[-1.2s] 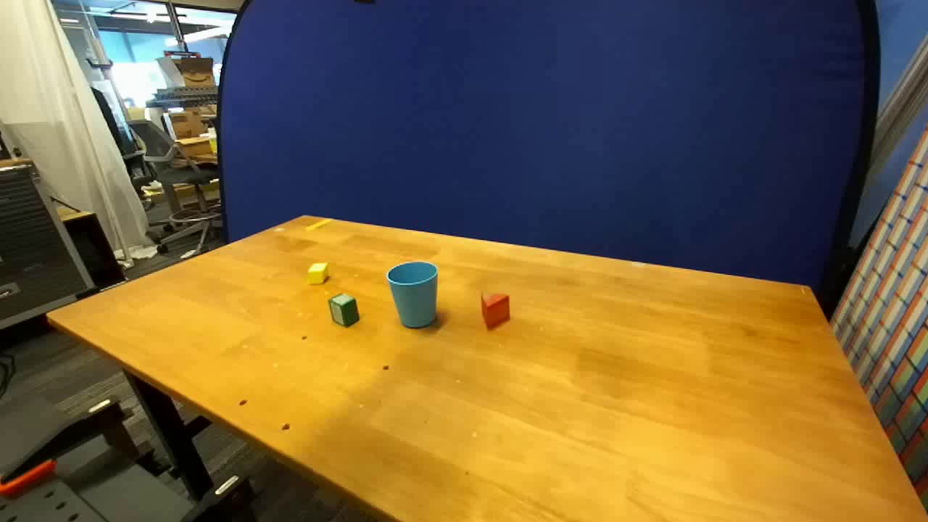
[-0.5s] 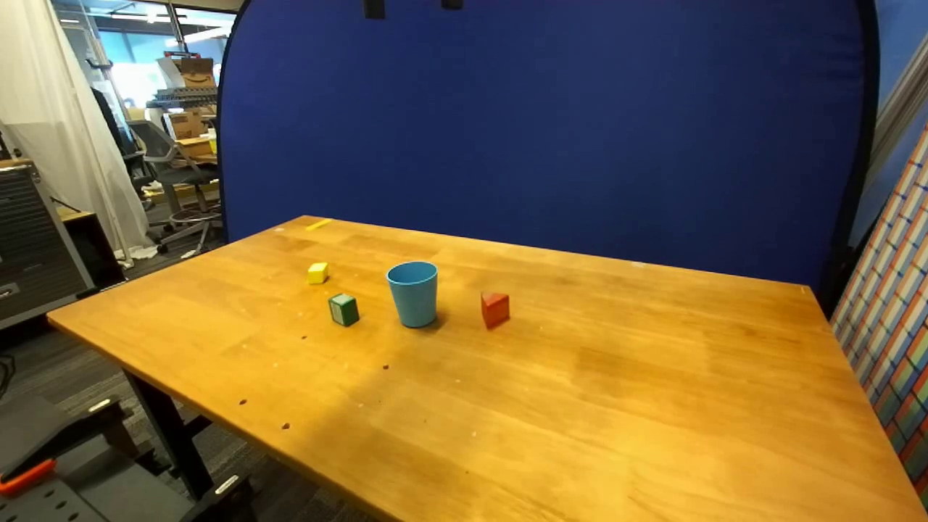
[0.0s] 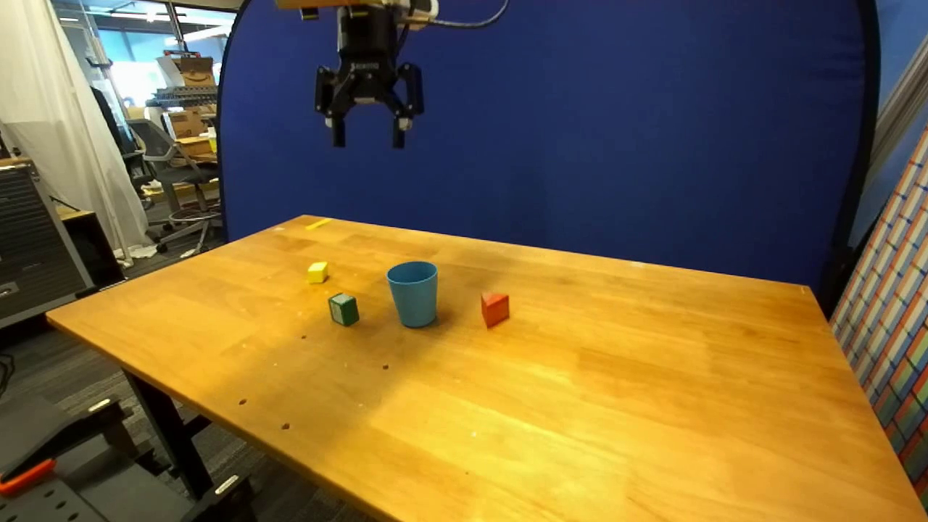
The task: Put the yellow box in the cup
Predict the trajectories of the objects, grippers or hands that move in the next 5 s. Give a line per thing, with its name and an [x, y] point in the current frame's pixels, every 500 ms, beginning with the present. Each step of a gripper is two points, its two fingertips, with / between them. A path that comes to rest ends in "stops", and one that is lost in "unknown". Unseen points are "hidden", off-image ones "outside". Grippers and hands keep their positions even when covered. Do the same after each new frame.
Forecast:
yellow block: [318, 273] [318, 273] [313, 273] [310, 276] [310, 276] [310, 276] [312, 276] [318, 275] [370, 238] [395, 229] [391, 252]
gripper: [399, 149]/[344, 149] [342, 223]/[292, 222] [328, 268]/[283, 270] [351, 264]/[310, 267] [357, 268]/[319, 270] [352, 274]/[316, 275] [342, 284]/[311, 282] [330, 282]/[317, 281] [379, 250]/[366, 247] [427, 223]/[416, 218] [394, 254]/[389, 245]

